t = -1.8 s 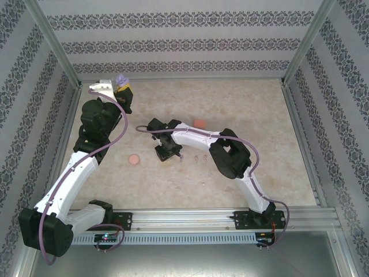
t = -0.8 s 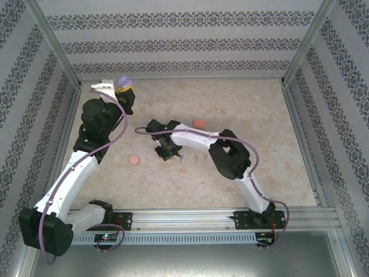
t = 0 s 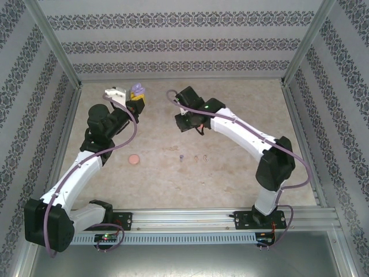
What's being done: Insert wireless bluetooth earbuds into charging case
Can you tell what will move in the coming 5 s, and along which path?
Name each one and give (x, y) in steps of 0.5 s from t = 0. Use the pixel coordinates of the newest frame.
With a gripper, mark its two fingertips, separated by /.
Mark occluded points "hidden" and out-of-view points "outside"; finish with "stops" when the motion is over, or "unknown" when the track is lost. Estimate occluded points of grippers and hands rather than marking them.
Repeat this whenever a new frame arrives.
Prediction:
purple round charging case: (138, 89) (151, 93) (164, 97) (171, 98) (172, 97) (173, 97) (174, 98) (175, 100) (176, 101) (176, 100) (173, 97)
robot's left gripper: (140, 92)/(143, 94) (160, 103)/(163, 106) (169, 102)/(172, 105) (173, 100)/(176, 103) (175, 100)/(177, 103) stops
robot's right gripper: (180, 123)/(183, 122) (189, 95)/(192, 94) (189, 86)/(192, 84) (179, 93)/(182, 91) (173, 96)/(176, 94) (171, 98)/(174, 95) (171, 97)/(174, 95) (173, 98)/(176, 97) (174, 100)/(176, 99) (172, 103)/(184, 95) (188, 90)/(202, 85)

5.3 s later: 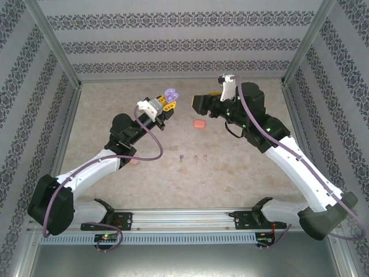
purple round charging case: (171, 95) (163, 95) (153, 95) (151, 95) (149, 94) (148, 94) (147, 94) (148, 94) (151, 95) (157, 98) (165, 99)
robot's left gripper: (173, 97)/(175, 101) (165, 97)/(168, 100) (155, 97)/(158, 99) (151, 96)/(155, 98) (150, 97)/(154, 99) (149, 96)/(152, 98) (149, 96)/(152, 98) (149, 96)/(153, 98) (153, 97)/(156, 99) (159, 99)/(162, 102) (167, 102)/(169, 105)
robot's right gripper: (193, 96)/(207, 94) (185, 138)/(198, 140) (178, 150)/(188, 151) (177, 152)/(184, 153) (178, 156)/(185, 156) (178, 156)/(184, 156) (179, 156)/(183, 156) (180, 156)/(183, 156) (182, 135)/(186, 135) (188, 96)/(192, 97) (186, 85)/(190, 85)

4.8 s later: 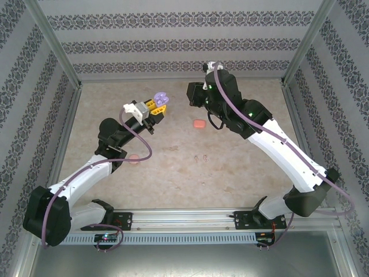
purple round charging case: (161, 99) (170, 100) (171, 101) (171, 102) (171, 102) (172, 102) (173, 102) (174, 104) (178, 109) (181, 114) (184, 111)
robot's left gripper: (163, 101)/(166, 104) (172, 103)/(174, 107) (174, 104)/(176, 107) (174, 104)/(176, 107) (174, 104)/(176, 107) (174, 104)/(176, 107) (174, 104)/(176, 107) (176, 107)/(178, 110) (180, 112)/(181, 115) (181, 113)/(183, 117) (180, 111)/(182, 113)
robot's right gripper: (190, 85)/(194, 86) (179, 86)/(183, 86) (175, 91)/(178, 91) (173, 95)/(177, 95) (172, 97)/(176, 97) (168, 98)/(181, 96) (177, 85)/(194, 85) (182, 78)/(189, 78) (172, 88)/(172, 88) (181, 104)/(181, 104) (203, 108)/(213, 110)

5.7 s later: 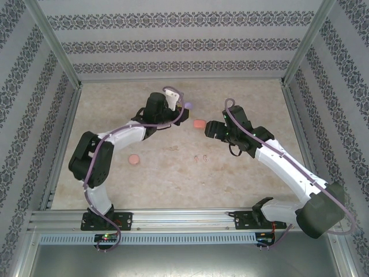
purple round charging case: (188, 106) (183, 118) (182, 123) stops
robot's left gripper: (188, 109)/(190, 110) (186, 121)/(188, 120) (184, 125)/(186, 124) (179, 127)/(184, 125) (168, 112)/(176, 111) (144, 100)/(157, 99) (113, 96)/(133, 90) (89, 102)/(107, 88) (78, 99)/(93, 82) (74, 100)/(89, 82) (76, 101)/(90, 83)
robot's right gripper: (209, 128)/(226, 132) (211, 128)/(228, 132) (211, 127)/(228, 132) (211, 127)/(228, 132) (211, 126)/(230, 131) (189, 134)/(208, 135) (157, 145)/(176, 139) (135, 158)/(150, 148) (128, 159)/(143, 149) (128, 161)/(142, 152) (128, 163)/(141, 155)

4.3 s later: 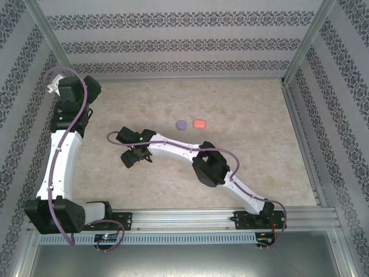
robot's left gripper: (74, 99)/(90, 81) (74, 101)/(89, 83) (77, 102)/(90, 83) (79, 107)/(92, 88) (81, 114)/(94, 95) (94, 130)/(108, 113) (120, 130)/(133, 119) (147, 122)/(158, 119) (164, 124)/(173, 124) (170, 120)/(177, 121) (172, 118)/(177, 118)
robot's right gripper: (128, 161)/(143, 151) (127, 163)/(140, 155) (128, 163)/(140, 155) (129, 162)/(138, 156) (134, 162)/(142, 156) (150, 136)/(159, 133) (174, 122)/(183, 123) (179, 109)/(186, 115) (179, 109)/(184, 116) (174, 109)/(179, 117) (171, 110)/(176, 118)

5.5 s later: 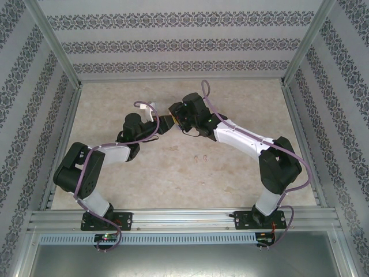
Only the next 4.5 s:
robot's right gripper: (170, 109)/(175, 117) (171, 108)/(175, 116) (171, 101)/(179, 115) (194, 104)/(205, 115) (188, 118)/(201, 116) (184, 117)/(195, 115) (185, 114)/(195, 113) (193, 114)/(202, 114) (178, 110)/(186, 109) (183, 112)/(191, 112)

